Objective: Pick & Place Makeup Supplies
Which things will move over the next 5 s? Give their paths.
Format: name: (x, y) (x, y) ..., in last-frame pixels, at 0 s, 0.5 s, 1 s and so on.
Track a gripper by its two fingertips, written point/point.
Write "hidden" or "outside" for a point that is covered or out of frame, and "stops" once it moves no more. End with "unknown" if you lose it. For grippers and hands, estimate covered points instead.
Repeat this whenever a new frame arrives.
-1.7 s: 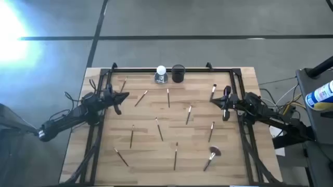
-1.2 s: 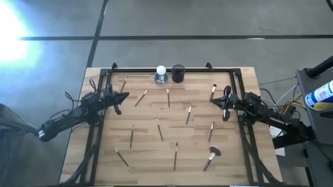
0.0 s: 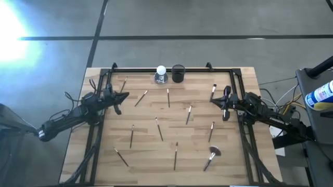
thick flat makeup brush: (213, 93) (213, 93) (213, 93) (213, 93) (213, 93) (213, 93) (213, 93) (212, 93) (204, 88) (194, 80) (183, 72)
robot's right gripper: (211, 101)/(211, 101) (214, 97)/(214, 97) (216, 89)/(216, 89) (209, 85)/(209, 85) (211, 87)/(211, 87) (211, 88)/(216, 88) (212, 86)/(216, 87) (211, 86)/(211, 86) (199, 80)/(199, 80) (193, 60)/(193, 60) (176, 55)/(176, 55)

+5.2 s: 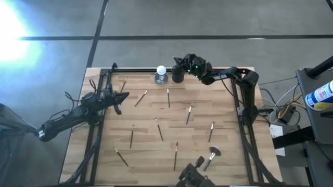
thin black makeup brush: (141, 98) (141, 98) (141, 98) (141, 98) (141, 98) (141, 98) (141, 98) (141, 98) (140, 98) (143, 96) (153, 94)
robot's left gripper: (130, 95)/(130, 95) (130, 95)/(130, 95) (130, 95)/(130, 95) (129, 93)/(129, 93) (130, 93)/(130, 93) (137, 92)/(137, 92) (147, 92)/(148, 93) (145, 89)/(148, 90) (146, 90)/(148, 91) (146, 87)/(146, 87) (154, 85)/(154, 85)
robot's right gripper: (175, 59)/(175, 59) (175, 60)/(175, 60) (175, 62)/(175, 62) (175, 62)/(177, 60) (183, 68)/(183, 68) (189, 86)/(189, 86) (196, 88)/(196, 88) (197, 88)/(197, 88) (197, 88)/(197, 88) (197, 88)/(197, 88) (187, 90)/(187, 90)

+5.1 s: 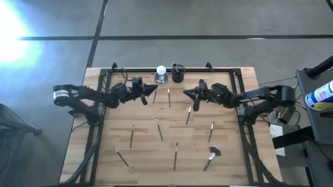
thin black makeup brush: (155, 94) (164, 93) (168, 93) (169, 93) (172, 90) (174, 84) (176, 78) (178, 72) stops
robot's left gripper: (158, 86)/(158, 86) (168, 85)/(168, 85) (170, 86)/(170, 86) (168, 85)/(168, 86) (162, 81)/(162, 82) (164, 75)/(164, 75) (160, 88)/(160, 88) (153, 91)/(153, 91) (152, 91)/(152, 91) (152, 92)/(152, 92) (151, 94)/(151, 94)
robot's right gripper: (183, 92)/(183, 92) (169, 94)/(170, 91) (167, 92)/(168, 88) (168, 91)/(168, 91) (171, 87)/(171, 87) (173, 77)/(173, 77) (170, 65)/(170, 64) (175, 60)/(175, 60) (178, 62)/(178, 62) (178, 65)/(179, 65) (181, 70)/(181, 69)

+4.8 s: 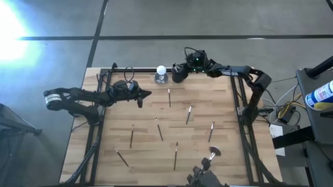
thin black makeup brush: (132, 137) (132, 137) (132, 137) (132, 137) (132, 137) (132, 136) (136, 130) (154, 117) (171, 107) (178, 104) (179, 104)
robot's left gripper: (151, 93)/(151, 93) (153, 99)/(153, 99) (144, 115)/(144, 115) (132, 124)/(134, 124) (131, 125)/(135, 125) (132, 126)/(134, 126) (137, 118)/(137, 118) (155, 109)/(155, 109) (174, 99)/(174, 99) (178, 98)/(178, 98) (178, 97)/(178, 97)
robot's right gripper: (179, 66)/(180, 65) (183, 84)/(183, 83) (194, 94)/(194, 94) (198, 95)/(198, 95) (198, 95)/(198, 95) (198, 95)/(198, 95) (198, 95)/(198, 95) (195, 97)/(195, 97) (183, 105)/(184, 103) (178, 105)/(179, 100) (175, 102)/(175, 101)

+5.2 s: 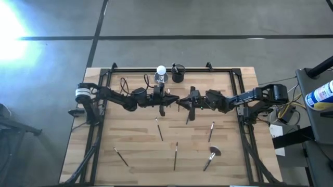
thin black makeup brush: (179, 104) (181, 102) (182, 95) (180, 85) (179, 76) (178, 70) stops
robot's left gripper: (178, 97)/(178, 97) (171, 97)/(171, 98) (160, 99)/(161, 101) (158, 100)/(158, 101) (157, 100)/(158, 101) (157, 100)/(158, 102) (158, 101)/(158, 102) (161, 103)/(161, 103) (150, 120)/(150, 120) (123, 145)/(123, 145) (114, 150)/(116, 150)
robot's right gripper: (176, 102)/(176, 101) (178, 101)/(178, 101) (180, 89)/(180, 89) (181, 70)/(181, 70) (177, 61)/(177, 61) (176, 64)/(176, 64) (177, 65)/(178, 64) (185, 85)/(185, 85) (197, 95)/(197, 95) stops

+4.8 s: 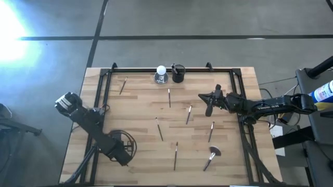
thin black makeup brush: (121, 157) (121, 157) (115, 158) (112, 157) (112, 158) (113, 158) hidden (160, 128) (165, 116) (170, 104) (170, 103)
robot's left gripper: (118, 147)/(119, 147) (115, 151)/(118, 151) (124, 146)/(126, 146) (131, 146)/(131, 146) (122, 150)/(125, 152) (123, 151)/(126, 153) (125, 150)/(125, 150) (151, 128)/(151, 128) (167, 106)/(167, 106) (170, 99)/(170, 99) (169, 97)/(169, 97)
robot's right gripper: (198, 95)/(198, 95) (198, 95)/(198, 95) (198, 95)/(198, 95) (198, 95)/(198, 95) (198, 95)/(198, 95) (198, 95)/(198, 95) (198, 95)/(198, 95) (198, 95)/(198, 95) (187, 100)/(187, 100) (171, 105)/(172, 101) (167, 102)/(167, 101)

